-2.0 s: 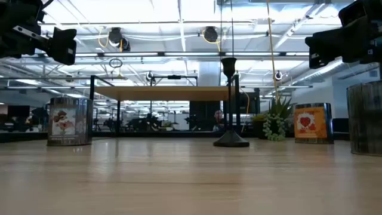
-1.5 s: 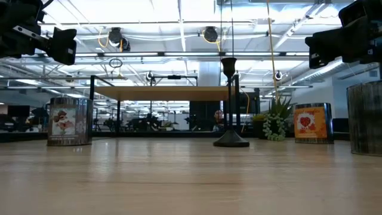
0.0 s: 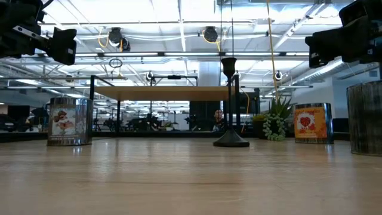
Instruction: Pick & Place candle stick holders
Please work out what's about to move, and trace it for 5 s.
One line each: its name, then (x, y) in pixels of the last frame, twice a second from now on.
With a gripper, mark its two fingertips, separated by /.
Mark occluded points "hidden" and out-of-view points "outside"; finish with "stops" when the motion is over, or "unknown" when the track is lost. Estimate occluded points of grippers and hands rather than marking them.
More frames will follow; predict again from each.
robot's left gripper: (74, 32)/(32, 11) (74, 32)/(32, 11) (74, 32)/(32, 11) (74, 32)/(32, 11) (74, 31)/(32, 11) (75, 25)/(33, 10) (76, 21)/(37, 5) (90, 28)/(66, 19) (90, 27)/(66, 18) (90, 30)/(65, 18) (90, 24)/(65, 4)
robot's right gripper: (316, 43)/(309, 47) (316, 44)/(309, 47) (316, 44)/(309, 47) (316, 44)/(309, 47) (316, 44)/(309, 47) (316, 44)/(309, 47) (316, 44)/(309, 47) (316, 44)/(309, 47) (314, 45)/(307, 48) (313, 40)/(307, 43) (306, 16)/(302, 19)

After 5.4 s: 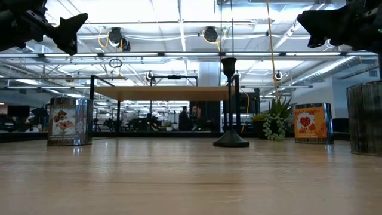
metal can with grey label: (70, 122) (70, 122) (70, 122) (70, 122) (73, 120) (99, 87) (125, 54) (130, 63) (127, 76) (128, 79) (128, 79)
robot's left gripper: (86, 14)/outside (100, 19)/outside (93, 56)/(81, 44) (68, 94)/(60, 91) (64, 108)/(62, 108) (96, 69)/(95, 69) (120, 24)/(120, 23) (132, 58)/(132, 58) (128, 70)/(128, 69) (132, 73)/(132, 72) (132, 73)/(132, 73)
robot's right gripper: (302, 23)/(297, 25) (292, 19)/(290, 22) (287, 27)/(284, 29) (286, 28)/(283, 31) (286, 28)/(283, 31) (286, 27)/(284, 29) (287, 22)/(285, 24) (287, 23)/(284, 25) (285, 27)/(283, 29) stops

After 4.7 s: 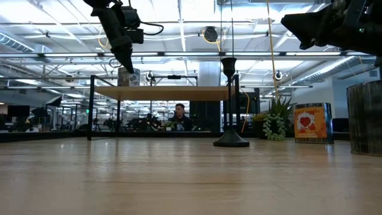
metal can with orange label: (313, 123) (313, 123) (313, 123) (313, 123) (313, 123) (313, 123) (312, 123) (312, 122) (285, 64) (240, 4) (192, 38)
robot's left gripper: (132, 73)/(132, 72) (130, 71)/(130, 71) (132, 38)/(131, 38) (122, 16)/(119, 12) (124, 41)/(120, 37) (124, 37)/(120, 33) (123, 35)/(117, 30) (121, 33)/(116, 28) (121, 33)/(116, 28) (123, 31)/(118, 26) (124, 29)/(119, 24)
robot's right gripper: (285, 27)/(282, 30) (286, 23)/(283, 26) (276, 21)/(272, 28) (256, 9)/(253, 17) (290, 60)/(287, 65) (302, 88)/(301, 90) (309, 104)/(308, 104) (307, 99)/(307, 99) (289, 29)/(289, 29) outside (193, 23)/(193, 23)

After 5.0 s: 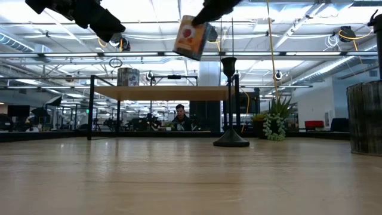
metal can with orange label: (192, 38) (187, 52) (182, 66) (178, 77) (179, 77) (180, 78) (180, 78) (175, 78) (170, 78) stops
robot's left gripper: (124, 29)/(119, 24) (124, 29)/(119, 24) (124, 29)/(119, 25) (124, 29)/(119, 25) (123, 30)/(118, 26) (120, 36)/(114, 31) (119, 36)/(114, 31) (121, 41)/(117, 37) (119, 45)/(114, 41) stops
robot's right gripper: (193, 23)/(193, 23) (173, 56)/(173, 56) (174, 63)/(174, 63) (176, 68)/(176, 68) (174, 66)/(175, 66) (172, 56)/(174, 57) (185, 68)/(191, 67) (182, 79)/(187, 79) (180, 75)/(186, 74) (180, 72)/(186, 72) (185, 64)/(190, 65)

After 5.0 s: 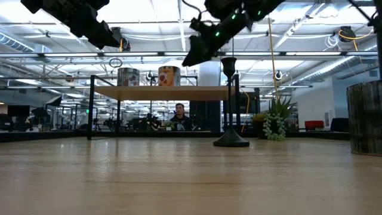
plain shiny metal can: (375, 118) (375, 118) (375, 118) (375, 118) (375, 118) (360, 119) (346, 120) (344, 120) (340, 121) (295, 85) (275, 40)
robot's left gripper: (118, 45)/(114, 41) (118, 45)/(114, 41) (118, 45)/(114, 41) (123, 50)/(120, 48) stops
robot's right gripper: (185, 64)/(190, 65) (254, 31)/(249, 41) (323, 45)/(321, 55) outside outside (357, 85)/(357, 85) (336, 88)/(336, 89) (344, 99)/(343, 100) (338, 101)/(338, 101) (293, 73)/(293, 73) (277, 35)/(277, 35)

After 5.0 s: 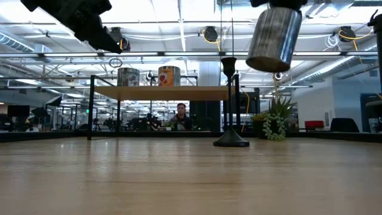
plain shiny metal can: (275, 40) (233, 56) (208, 59) (209, 75) (212, 77) (215, 78) stops
robot's left gripper: (122, 52)/(119, 49) (123, 50)/(121, 47) (125, 47)/(124, 44) (127, 45)/(126, 41) (127, 45)/(125, 42) (125, 47)/(124, 44) (124, 49)/(122, 46) (121, 45)/(118, 42) stops
robot's right gripper: (277, 35)/(277, 35) (237, 49)/(237, 49) (211, 50)/(211, 50) (217, 70)/(217, 70) (219, 71)/(220, 71) (214, 68)/(215, 68) (200, 42)/(201, 42) (216, 42)/(216, 44) (238, 49)/(238, 53) (245, 67)/(244, 71) (232, 81)/(231, 85)

